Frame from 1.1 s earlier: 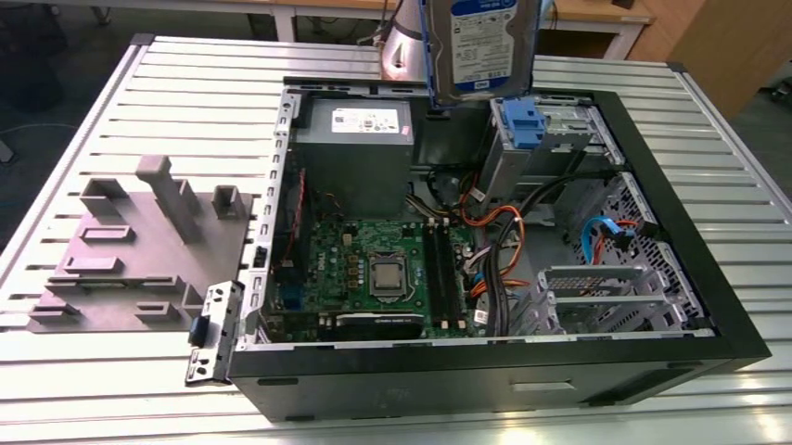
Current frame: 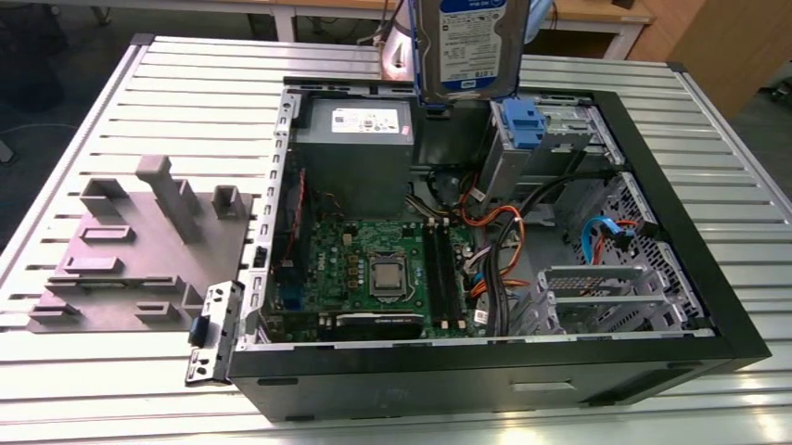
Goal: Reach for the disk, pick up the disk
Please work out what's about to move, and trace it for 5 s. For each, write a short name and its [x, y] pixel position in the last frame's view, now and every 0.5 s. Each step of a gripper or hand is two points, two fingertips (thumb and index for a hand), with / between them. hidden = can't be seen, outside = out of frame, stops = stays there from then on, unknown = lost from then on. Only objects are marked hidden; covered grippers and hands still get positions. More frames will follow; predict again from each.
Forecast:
hard disk in blue caddy: [469, 26] [469, 26] [469, 26] [469, 27] [471, 32] [473, 36] [475, 41] [476, 46] [478, 54] [479, 58] [482, 69]
gripper: outside outside outside outside outside/[472, 0] outside/[474, 5] outside/[475, 11] [473, 3]/[478, 18] [475, 9]/[480, 25] [476, 14]/[481, 30] [479, 23]/[484, 40]

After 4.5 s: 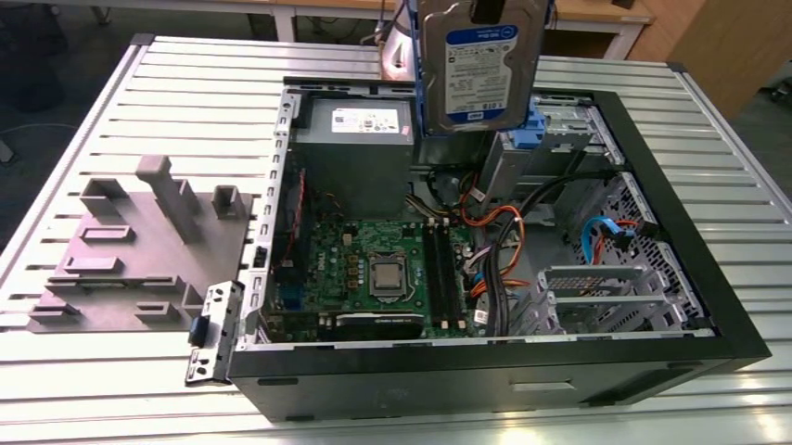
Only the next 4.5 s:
hard disk in blue caddy: [479, 58] [482, 69] [485, 80] [488, 92] [489, 96] [489, 96] [489, 96] [467, 108] [443, 131] [473, 174]
human hand: outside outside outside outside outside [379, 115]/[364, 122] [407, 86]/[394, 103] [395, 82]/[386, 107] [377, 106]/[362, 129] [437, 171]/[374, 161]
gripper: [476, 14]/[481, 30] [479, 23]/[484, 40] [483, 35]/[488, 54] [486, 48]/[492, 68] [487, 51]/[492, 70] [487, 51]/[492, 70] [487, 51]/[492, 70] [486, 48]/[493, 72] [486, 42]/[495, 76] [485, 41]/[495, 76]

